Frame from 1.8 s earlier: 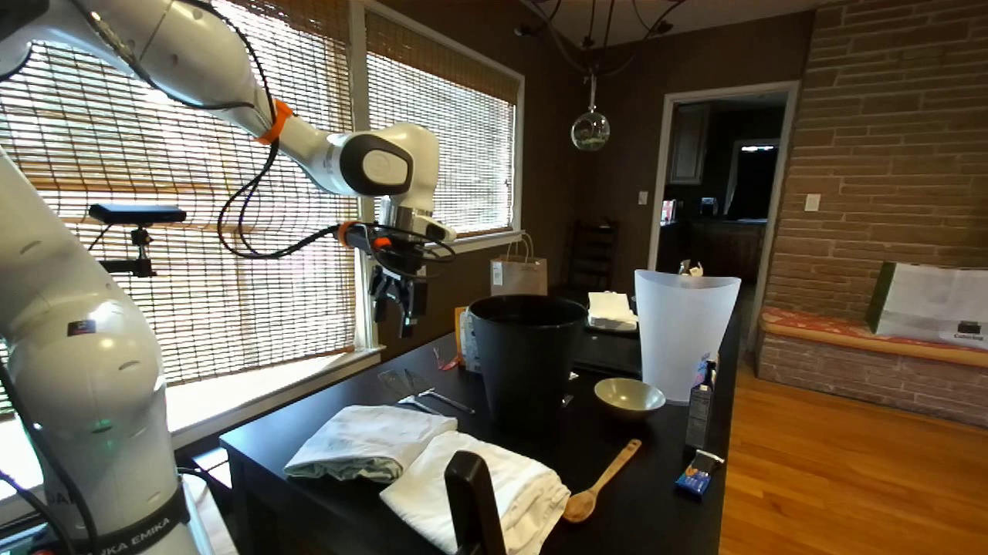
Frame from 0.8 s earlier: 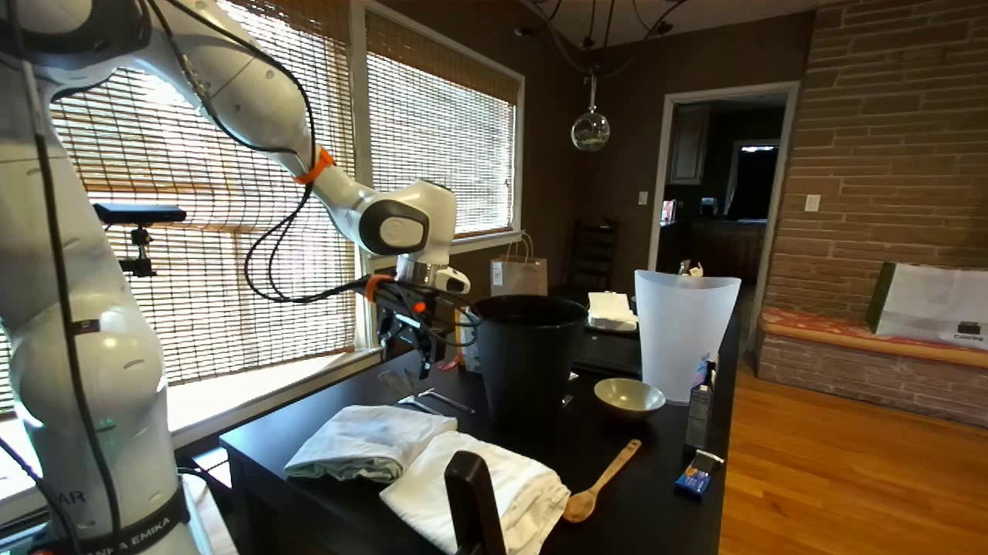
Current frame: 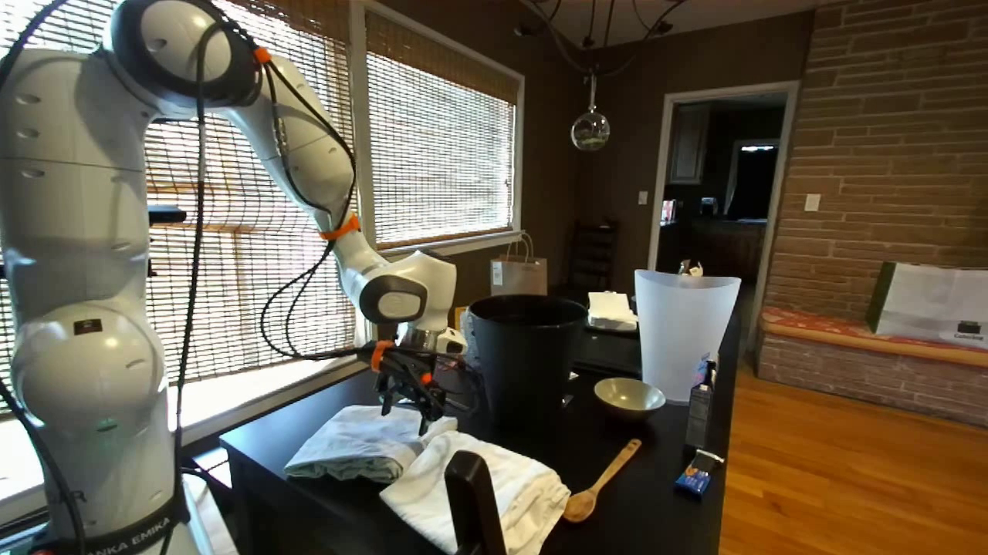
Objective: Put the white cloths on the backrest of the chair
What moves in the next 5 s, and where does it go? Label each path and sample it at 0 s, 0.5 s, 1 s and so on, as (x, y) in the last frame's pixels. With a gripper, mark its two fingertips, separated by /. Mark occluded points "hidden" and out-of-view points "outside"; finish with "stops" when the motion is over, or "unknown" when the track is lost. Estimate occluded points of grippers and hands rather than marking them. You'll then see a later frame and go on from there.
light grey-white cloth: (370, 442) (369, 443) (368, 444) (368, 442) (369, 439) (372, 435) (393, 414) (399, 405) (396, 404) (390, 400) (375, 412)
gripper: (422, 432)/(388, 415) (424, 452)/(390, 435) (412, 461)/(392, 449) (391, 453)/(388, 450) (390, 438)/(387, 435) (391, 398)/(388, 395) (411, 368)/(407, 366) (416, 355)/(412, 353) (406, 353)/(402, 351) (415, 334)/(409, 332) (406, 334)/(400, 332)

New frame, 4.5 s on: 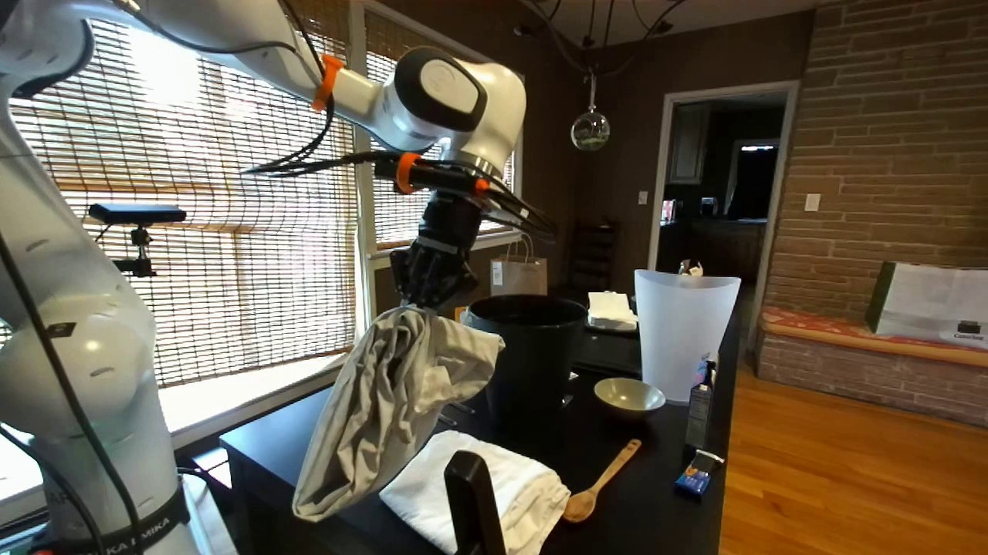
light grey-white cloth: (391, 399) (375, 411) (363, 423) (342, 439) (333, 466) (378, 499) (431, 520) (469, 533) (469, 544) (456, 546) (457, 546)
gripper: (415, 335)/(409, 333) (407, 334)/(400, 332) (404, 336)/(397, 334) (392, 338)/(385, 336) (359, 380)/(352, 376) (400, 455)/(392, 449) (423, 552)/(416, 543) outside outside outside outside

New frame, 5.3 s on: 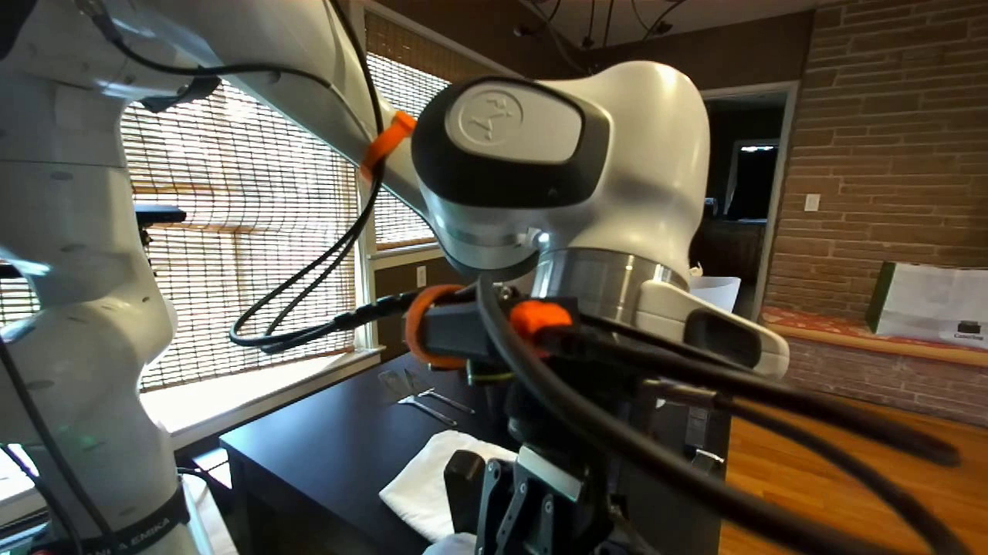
gripper: outside outside outside/(542, 526) (651, 510)/(550, 463) (550, 387)/(489, 361) (457, 376)/(407, 358) (422, 388)/(373, 371) (401, 404)/(355, 387) (415, 400)/(374, 391) (423, 418)/(385, 413) (421, 458)/(383, 455)

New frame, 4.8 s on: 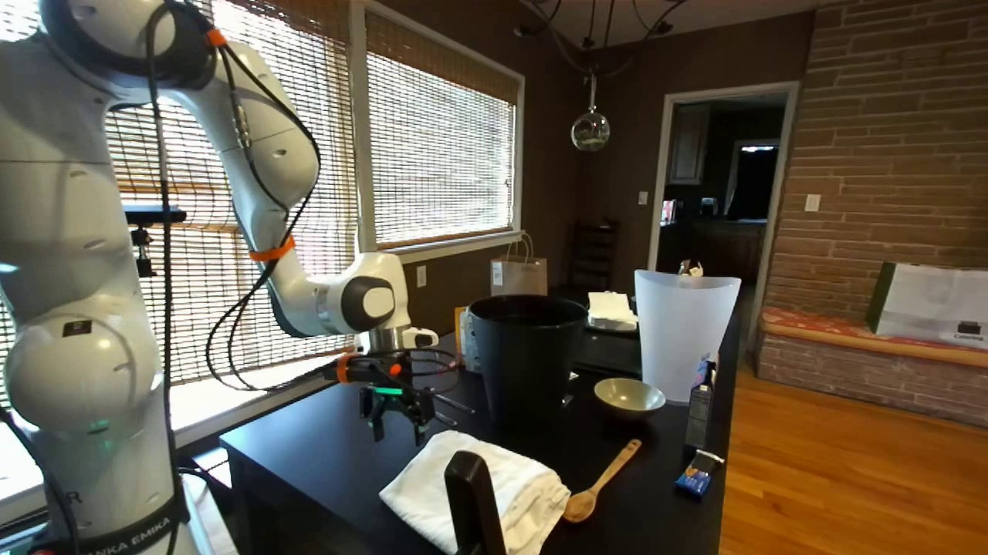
gripper: (421, 442)/(383, 439) (422, 471)/(384, 470) (424, 481)/(387, 481) (414, 499)/(392, 498) (405, 501)/(396, 500) (415, 495)/(387, 489) (414, 500)/(383, 486) (414, 489)/(385, 474) (414, 479)/(387, 464) (403, 482)/(383, 473) (395, 489)/(389, 486)

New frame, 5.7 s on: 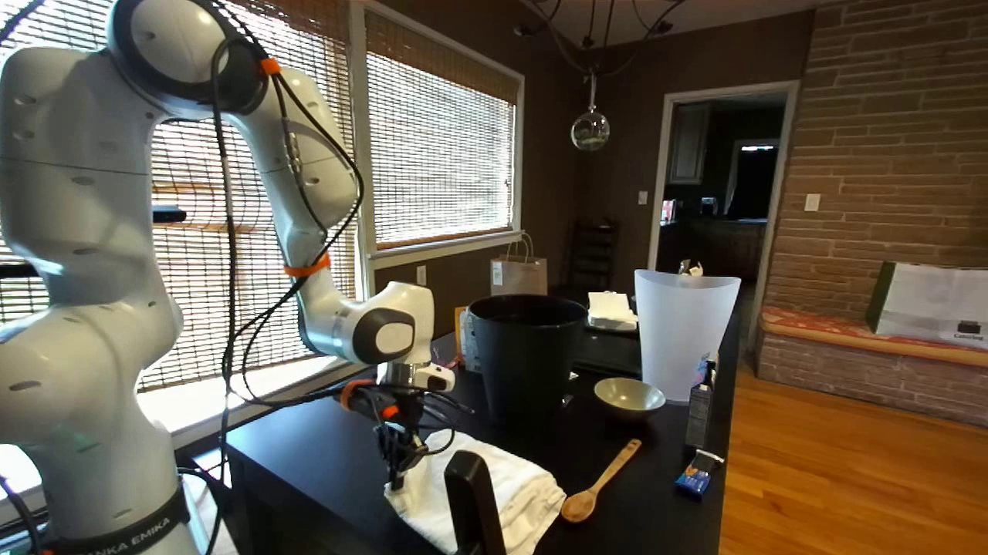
white towel: (474, 492) (454, 486) (394, 477) (378, 461) (379, 453) (374, 443) (365, 432) (356, 420) (348, 421) (340, 423) (331, 427)
gripper: (398, 487)/(397, 487) (389, 442)/(388, 442) (385, 375)/(384, 374) (388, 317)/(387, 317) (386, 323)/(385, 323) (382, 284)/(381, 283) (348, 238)/(347, 237) (346, 230)/(343, 230) (347, 233)/(344, 233) (343, 233)/(341, 233) (327, 221)/(324, 221)

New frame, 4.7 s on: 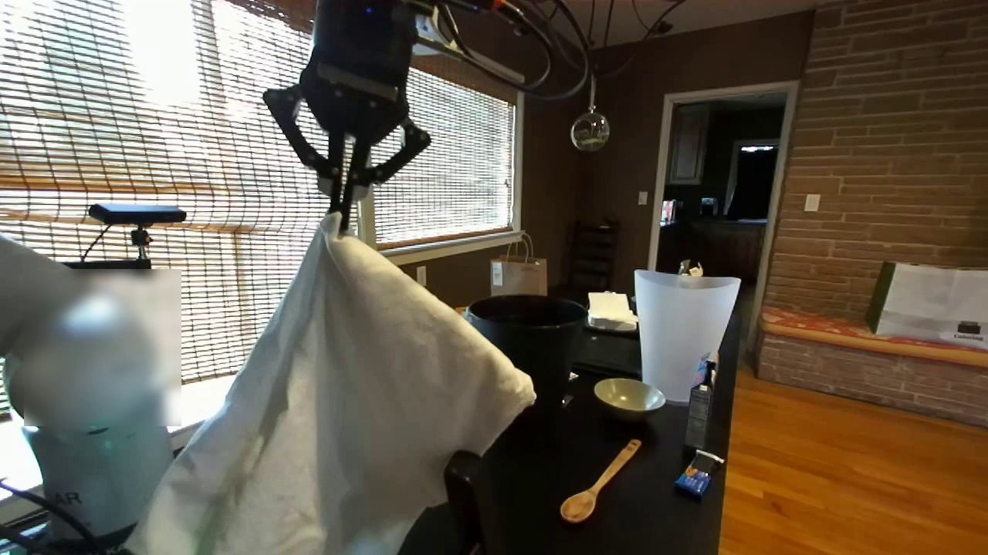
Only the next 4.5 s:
white towel: (337, 424) (326, 430) (322, 440) (359, 476) (377, 501) (422, 518) (460, 526) (499, 533) (495, 538) (454, 540)
gripper: (341, 228)/(338, 228) (315, 222)/(311, 222) (298, 248)/(294, 247) (334, 336)/(330, 335) (368, 400)/(363, 399) (459, 498)/(454, 498) (569, 527)/(565, 526) (654, 536)/(649, 535) (659, 553)/(640, 549) (718, 545)/(591, 517)

